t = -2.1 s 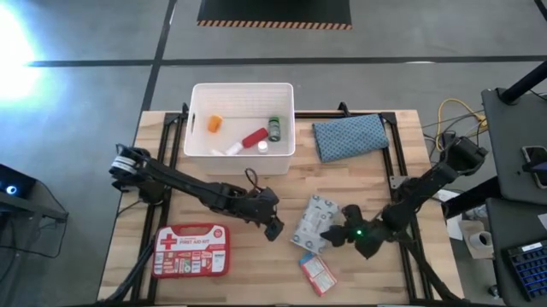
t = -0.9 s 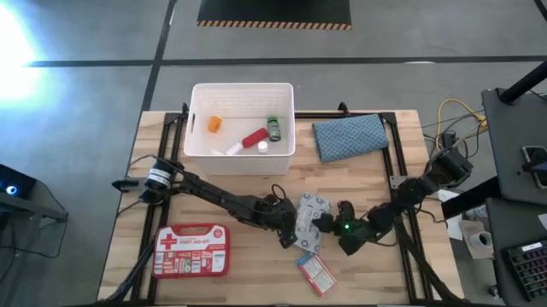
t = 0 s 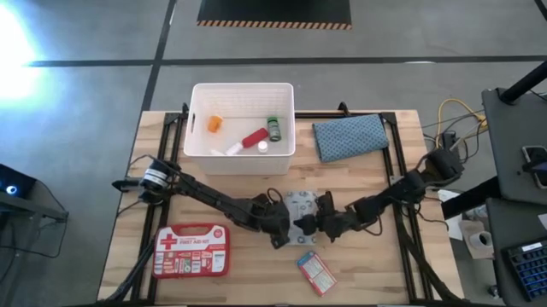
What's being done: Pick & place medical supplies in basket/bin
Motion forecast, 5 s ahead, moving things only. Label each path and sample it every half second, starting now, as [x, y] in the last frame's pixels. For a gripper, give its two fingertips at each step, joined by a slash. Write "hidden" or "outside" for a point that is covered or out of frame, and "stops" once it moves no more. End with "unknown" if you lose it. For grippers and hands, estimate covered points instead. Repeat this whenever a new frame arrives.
grey patterned pouch: [300, 218] [300, 201] [305, 157] [281, 123] [267, 119] [264, 121] stops
small red, white and blue packet: [317, 273] [317, 273] [317, 273] [317, 273] [317, 273] [317, 273] [315, 272] [313, 271] [303, 267] [295, 265] [291, 268]
small white bottle: [262, 148] [262, 148] [262, 148] [262, 148] [267, 148] [278, 148] stops
robot's left gripper: [278, 215]/[284, 226] [274, 213]/[280, 224] [256, 210]/[266, 220] [252, 206]/[262, 216] [246, 206]/[256, 215] [274, 231]/[278, 241] [289, 255]/[290, 266] [290, 255]/[292, 267] [277, 252]/[281, 263] stops
robot's right gripper: [294, 221]/[304, 219] [294, 224]/[300, 221] [294, 206]/[295, 203] [275, 122]/[281, 119] [271, 127]/[282, 115] [316, 211]/[323, 194] [337, 280]/[343, 264] [331, 298]/[337, 286] [302, 274]/[309, 261] [301, 274]/[308, 264] [291, 274]/[297, 263]

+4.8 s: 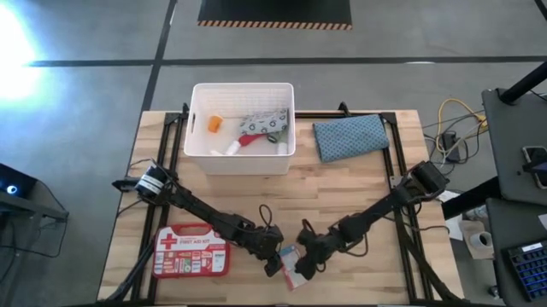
small red, white and blue packet: [293, 267] [289, 271] [284, 275] [282, 276] [284, 277] [285, 277] [285, 276] [285, 275] [285, 273] [286, 267] [286, 261]
robot's left gripper: [277, 254]/[283, 263] [277, 252]/[283, 262] [267, 243]/[272, 254] [258, 269]/[263, 279] [270, 278]/[273, 284] [272, 274]/[275, 280] [278, 268]/[281, 275] stops
robot's right gripper: [296, 272]/[303, 262] [289, 276]/[295, 266] [289, 279]/[294, 270] [288, 270]/[293, 260] [290, 274]/[294, 264] [297, 283]/[302, 275] [292, 283]/[297, 275] [291, 288]/[294, 278] [288, 284]/[291, 275] [283, 276]/[286, 267] [287, 275]/[292, 265]

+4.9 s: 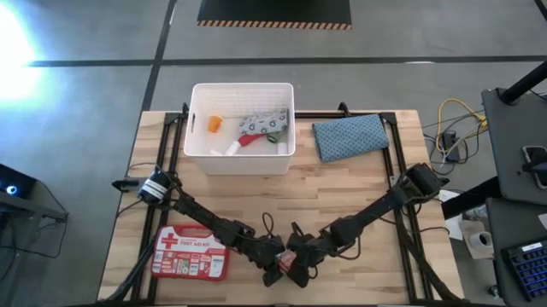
small red, white and blue packet: [286, 262] [287, 260] [287, 259] [283, 242] [275, 185] [262, 122] [249, 137] [256, 147] stops
red first aid kit: [191, 252] [191, 252] [191, 252] [191, 252] [191, 252] [191, 252] [191, 252] [191, 252] [190, 254] [203, 243] [224, 223]
robot's left gripper: [281, 268]/[283, 275] [281, 267]/[283, 274] [282, 268]/[285, 275] [274, 249]/[277, 256] [243, 196]/[247, 203] [219, 191]/[222, 199] [202, 192]/[207, 198] [200, 208]/[203, 216] [200, 225]/[201, 232] [197, 231]/[198, 237] [206, 235]/[206, 235]
robot's right gripper: [287, 275]/[292, 265] [289, 274]/[292, 266] [292, 269]/[292, 269] [292, 260]/[292, 260] [279, 187]/[279, 187] [267, 120]/[267, 120] [246, 127]/[252, 122] [253, 173]/[259, 156] [258, 192]/[263, 175] stops

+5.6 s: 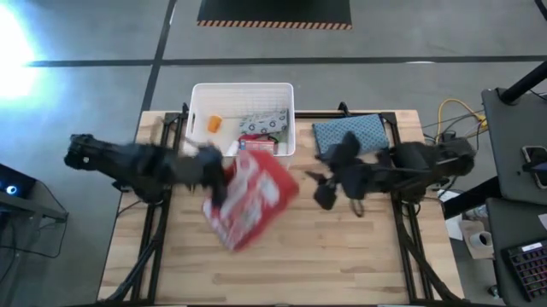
red first aid kit: [250, 199] [246, 137] [240, 121] [236, 130] stops
robot's left gripper: [241, 181]/[242, 182] [220, 85]/[221, 85] [225, 109]/[230, 111] [205, 104]/[210, 109] [213, 153]/[210, 161] [231, 182]/[225, 190] [226, 183]/[221, 190] [224, 185]/[222, 192] [226, 189]/[224, 196] [212, 186]/[208, 193] [215, 187]/[211, 195]
robot's right gripper: [303, 172]/[310, 159] [320, 177]/[329, 167] [317, 188]/[326, 178] [318, 183]/[327, 172] [310, 207]/[314, 192] [325, 192]/[325, 182] [341, 173]/[340, 163] [347, 172]/[344, 163] [343, 174]/[343, 164] [343, 174]/[342, 164] [369, 162]/[365, 153]

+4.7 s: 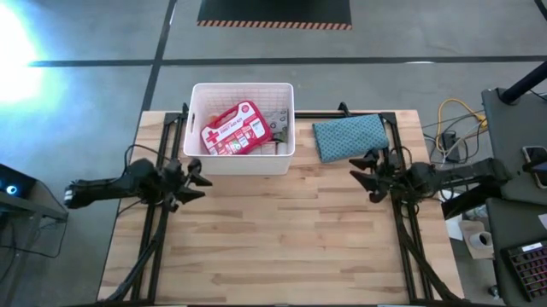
robot's left gripper: [212, 186]/[208, 193] [213, 187]/[209, 194] [215, 189]/[212, 197] [219, 193]/[217, 200] [222, 196]/[220, 203] stops
robot's right gripper: [349, 171]/[347, 162] [377, 158]/[373, 149] [375, 159]/[371, 150] [372, 160]/[368, 151] stops

